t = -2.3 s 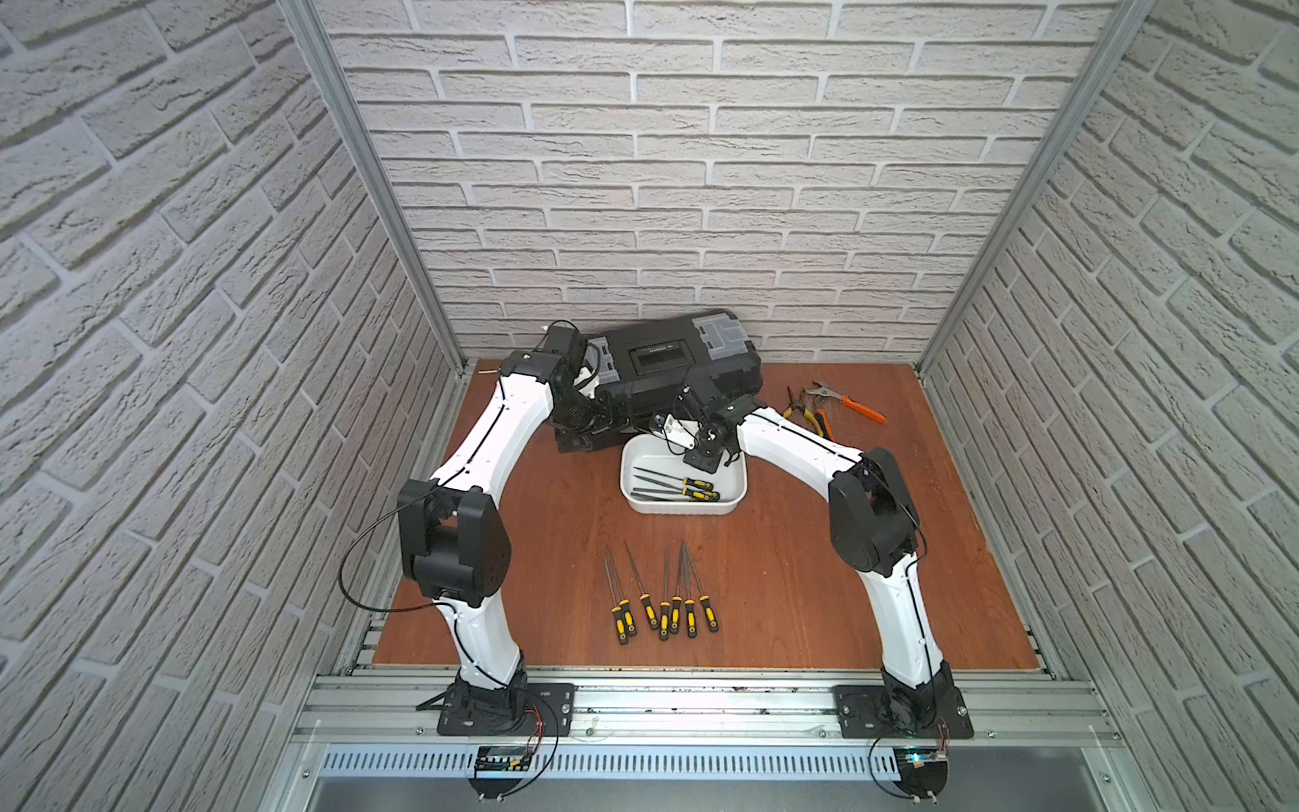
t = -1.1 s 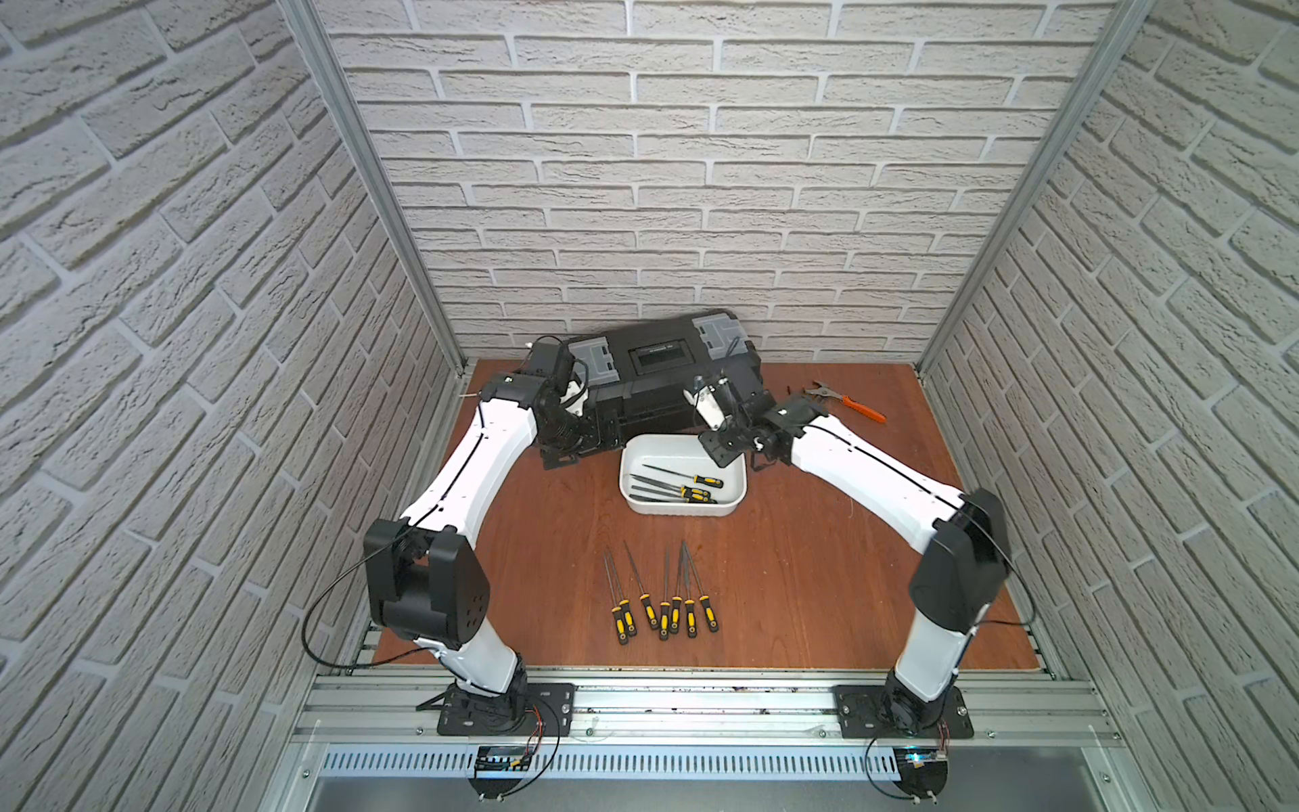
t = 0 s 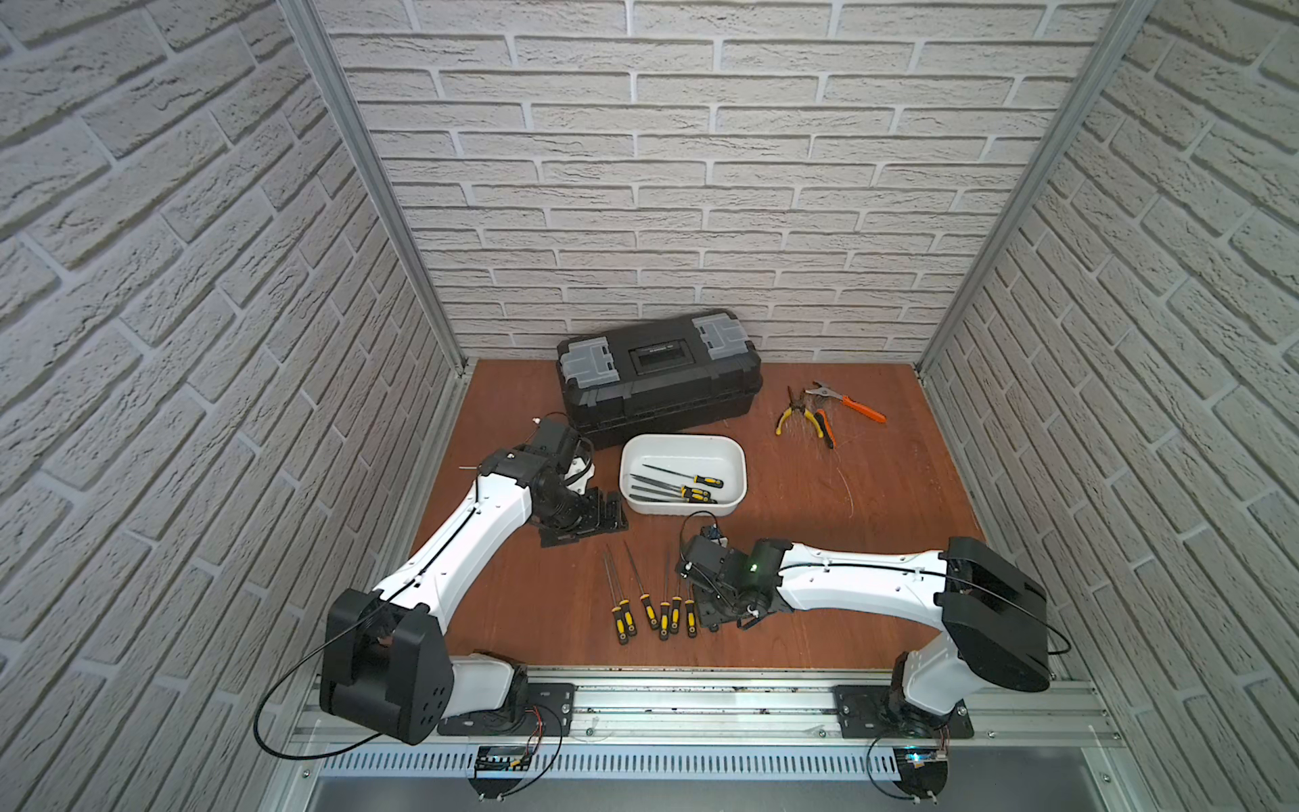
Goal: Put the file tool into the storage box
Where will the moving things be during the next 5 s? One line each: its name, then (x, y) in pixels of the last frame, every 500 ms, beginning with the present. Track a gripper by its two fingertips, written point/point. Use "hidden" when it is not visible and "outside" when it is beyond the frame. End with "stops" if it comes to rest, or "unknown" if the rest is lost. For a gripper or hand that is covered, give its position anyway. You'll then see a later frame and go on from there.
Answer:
file with black-yellow handle: (700, 591) hidden hidden hidden (706, 459) (693, 459) stops
robot's left gripper: (580, 538)/(626, 526) (583, 525)/(629, 512) (581, 511)/(628, 499) (576, 490)/(623, 479) (572, 468)/(619, 454) (589, 458)/(630, 438) (598, 442)/(638, 419) (598, 445)/(638, 422) (584, 446)/(624, 423) (573, 495)/(617, 476) (584, 540)/(629, 523)
robot's right gripper: (700, 608)/(725, 604) (697, 614)/(719, 609) (708, 612)/(716, 610) (723, 600)/(730, 598) (728, 533)/(735, 530) (707, 479)/(711, 473) (706, 468)/(708, 462) (701, 470)/(707, 457) (722, 441)/(735, 434) (747, 546)/(764, 548) (723, 603)/(742, 605)

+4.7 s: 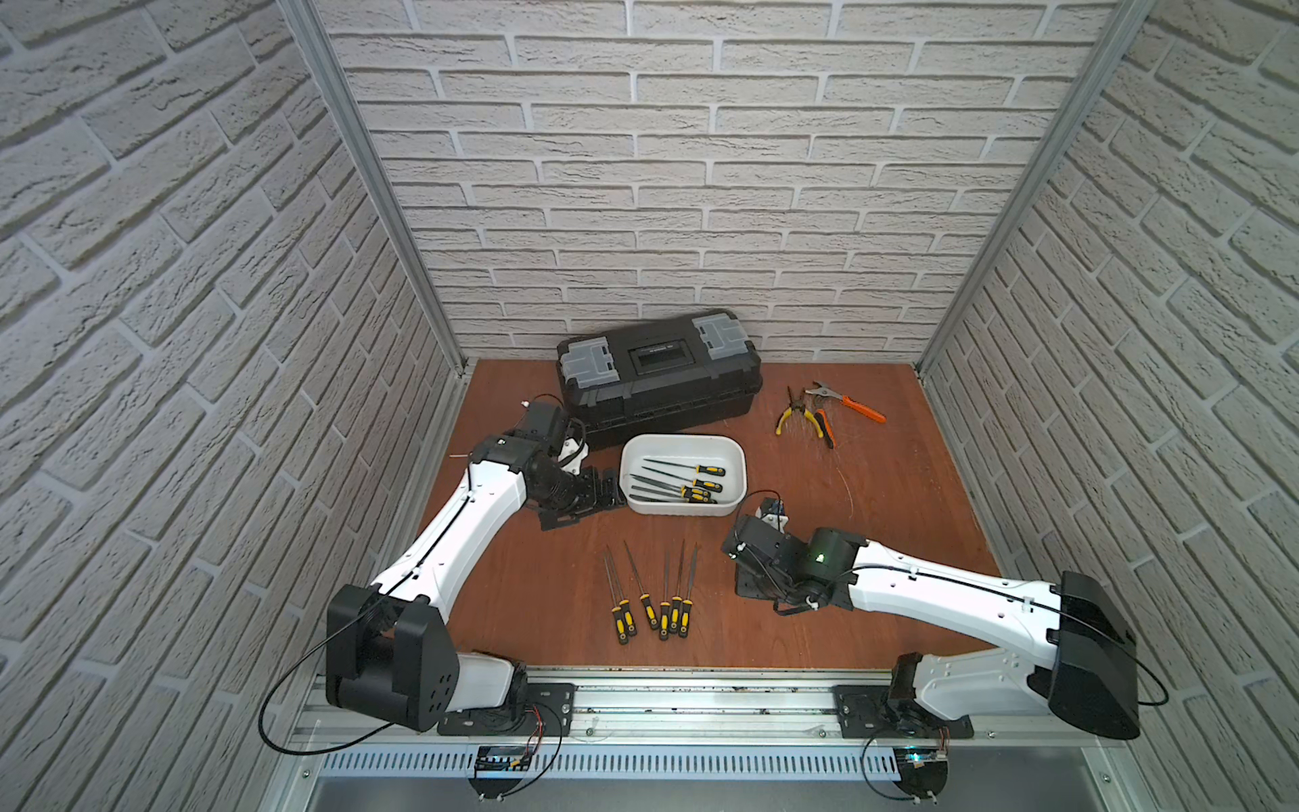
file with black-yellow handle: (690, 595) (690, 595) (690, 595) (699, 598) (706, 601) hidden hidden (694, 476) stops
robot's left gripper: (580, 518)/(624, 502) (582, 540)/(627, 523) (574, 561)/(621, 544) (576, 571)/(624, 558) (576, 536)/(626, 528) (571, 526)/(622, 518) (581, 481)/(630, 471) (596, 443)/(638, 430) (604, 431)/(644, 413) (609, 439)/(650, 421) (582, 450)/(625, 435)
robot's right gripper: (740, 575)/(758, 578) (713, 607)/(732, 609) (687, 603)/(705, 603) (688, 609)/(706, 608) (704, 615)/(723, 612) (706, 620)/(711, 618) (719, 567)/(724, 565) (714, 487)/(717, 483) (699, 478)/(700, 474) (703, 470)/(708, 458) (706, 448)/(716, 438)

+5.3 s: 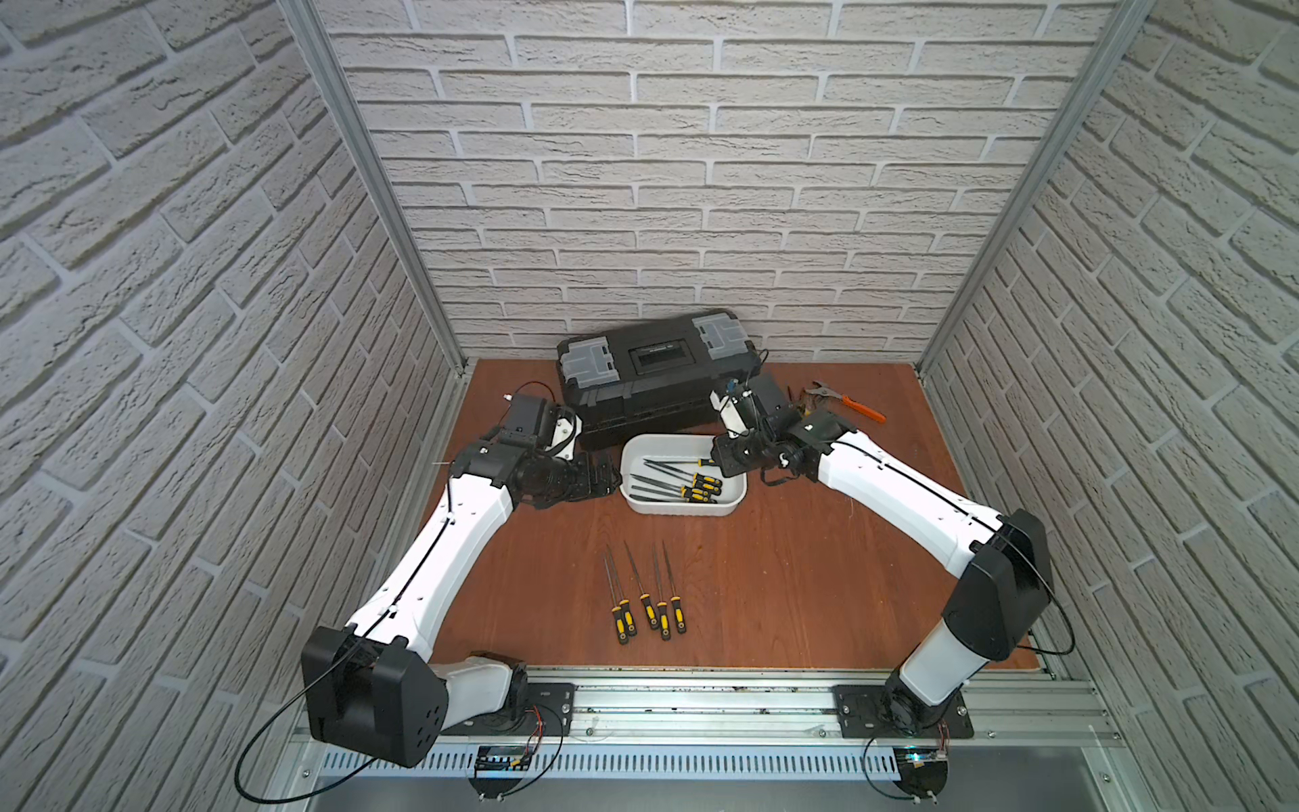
file with black-yellow handle: (674, 591) (674, 591) (674, 591) hidden hidden hidden hidden (682, 465) (683, 466) stops
robot's left gripper: (575, 491)/(620, 479) (588, 553)/(634, 544) (576, 560)/(620, 539) (572, 557)/(614, 533) (570, 550)/(613, 527) (567, 511)/(612, 493) (577, 459)/(621, 442) (597, 440)/(641, 422) (604, 438)/(648, 418) (611, 435)/(656, 418) (615, 437)/(660, 421)
robot's right gripper: (712, 455)/(725, 452) (684, 552)/(699, 550) (673, 596)/(690, 592) (674, 612)/(692, 607) (678, 612)/(690, 608) (697, 600)/(704, 597) (709, 504)/(714, 501) (702, 480)/(705, 475) (703, 472)/(705, 467) (708, 482)/(712, 473) (717, 467)/(724, 457)

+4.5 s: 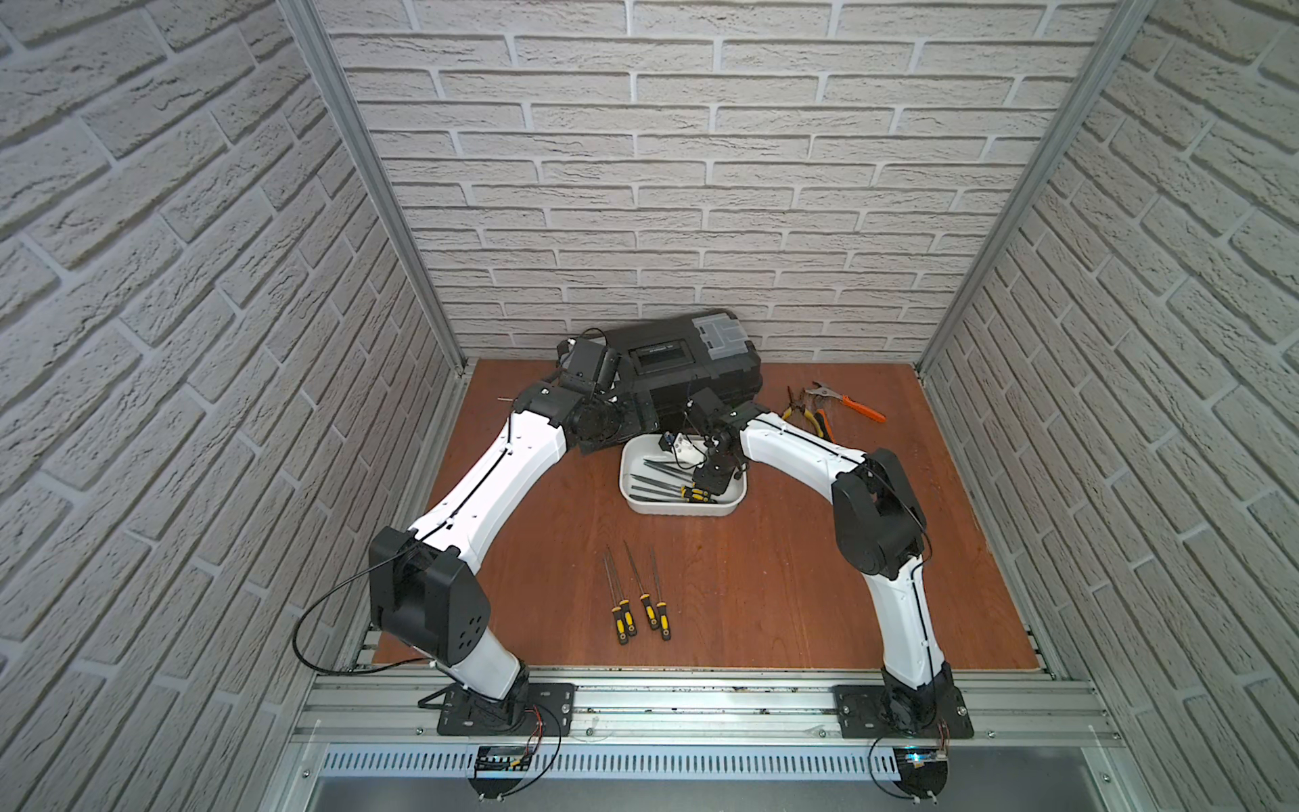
file with black-yellow handle: (660, 599) (660, 599) (660, 599) (660, 599) (660, 599) (660, 599) (664, 597) (670, 597) (668, 597) (673, 592) (686, 552)
robot's left gripper: (611, 435)/(656, 418) (615, 437)/(660, 421) (588, 472)/(637, 457) (575, 523)/(623, 505) (566, 593)/(615, 573) (563, 590)/(610, 566) (554, 575)/(602, 552) (556, 571)/(603, 549) (556, 568)/(603, 546) (560, 536)/(607, 516) (553, 506)/(601, 484)
robot's right gripper: (708, 482)/(712, 473) (717, 467)/(724, 457) (707, 462)/(725, 454) (700, 550)/(721, 548) (671, 610)/(689, 605) (659, 613)/(677, 608) (669, 611)/(686, 606) (673, 611)/(693, 605) (672, 619)/(691, 612) (683, 616)/(689, 614) (698, 575)/(703, 571)

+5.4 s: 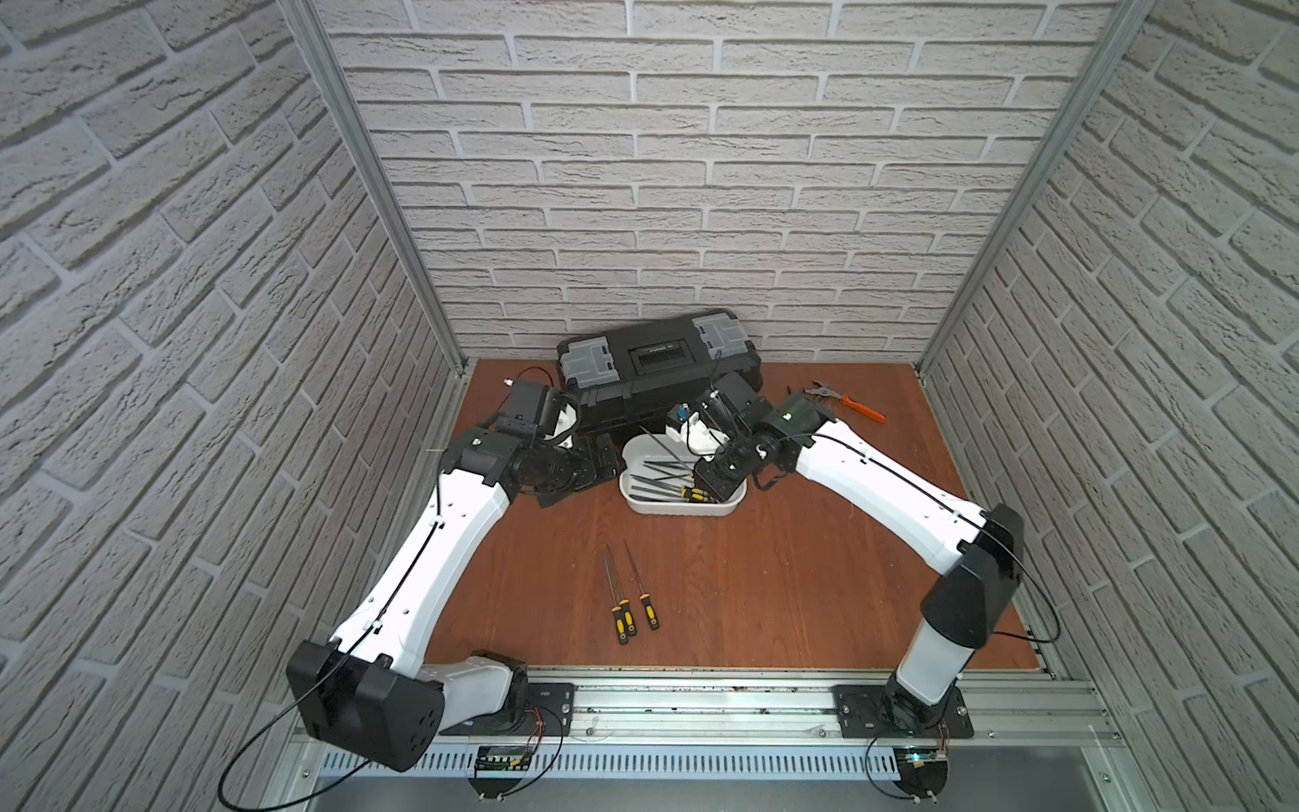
robot's left gripper: (578, 487)/(624, 465) (598, 482)/(644, 461) (609, 470)/(656, 449) (610, 465)/(657, 445) (589, 472)/(635, 450) (576, 494)/(625, 480) (575, 537)/(619, 515) (550, 549)/(588, 517) (547, 555)/(585, 522) (546, 541)/(585, 510) (541, 509)/(583, 481)
robot's right gripper: (698, 485)/(702, 480) (707, 493)/(709, 488) (702, 491)/(705, 483) (709, 464)/(715, 454) (698, 477)/(705, 468) (699, 447)/(713, 442) (679, 568)/(699, 564) (655, 613)/(676, 606) (641, 613)/(660, 605) (648, 616)/(660, 611) (666, 601)/(673, 597)

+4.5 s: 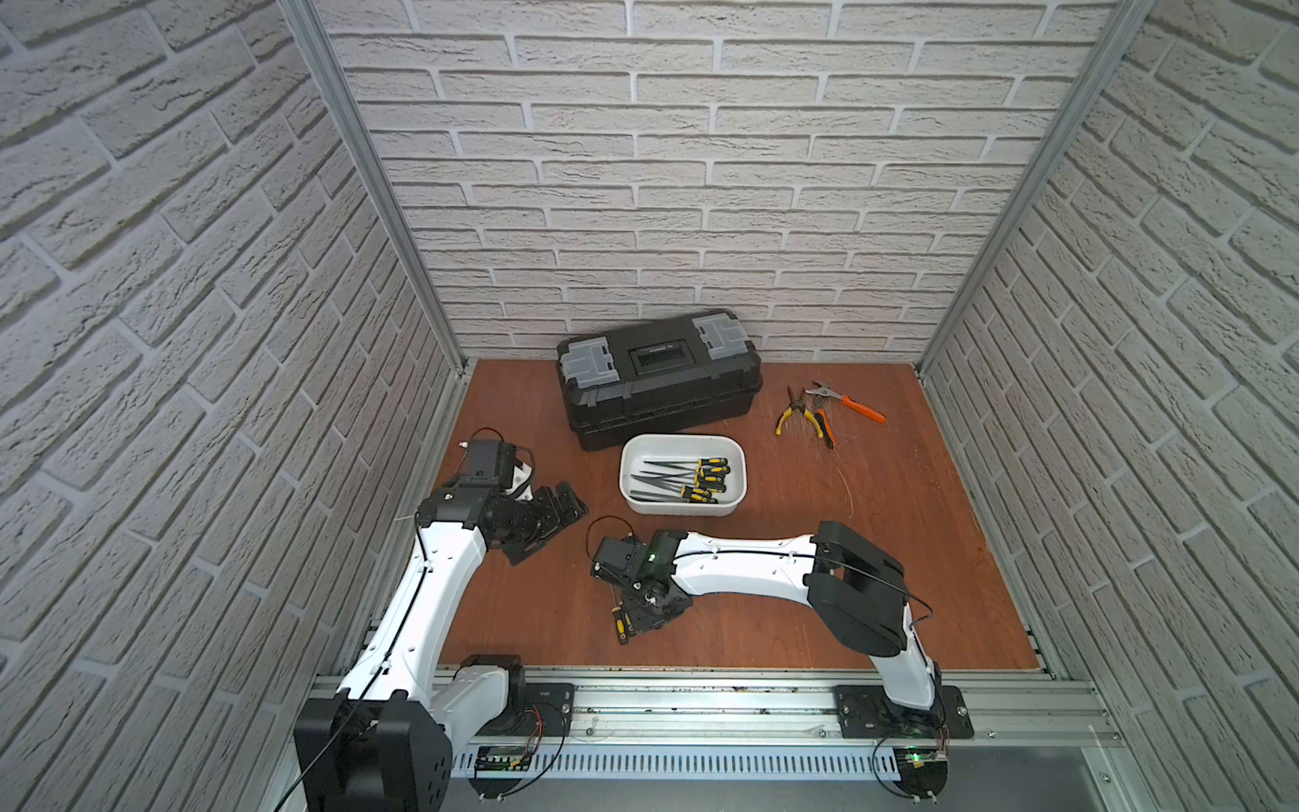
robot's left gripper: (546, 541)/(585, 510) (541, 509)/(583, 481) (574, 462)/(618, 440) (614, 450)/(661, 434) (602, 460)/(650, 441) (598, 464)/(647, 445) (593, 462)/(641, 442) (573, 507)/(619, 484) (556, 546)/(595, 517) (553, 572)/(594, 541) (540, 563)/(582, 531)
robot's right gripper: (648, 616)/(660, 611) (666, 601)/(673, 597) (691, 524)/(697, 519) (708, 491)/(712, 485) (710, 493)/(713, 487) (704, 494)/(709, 483) (710, 471)/(717, 460) (706, 457)/(721, 453) (656, 572)/(672, 568) (629, 613)/(646, 606) (624, 615)/(641, 607)

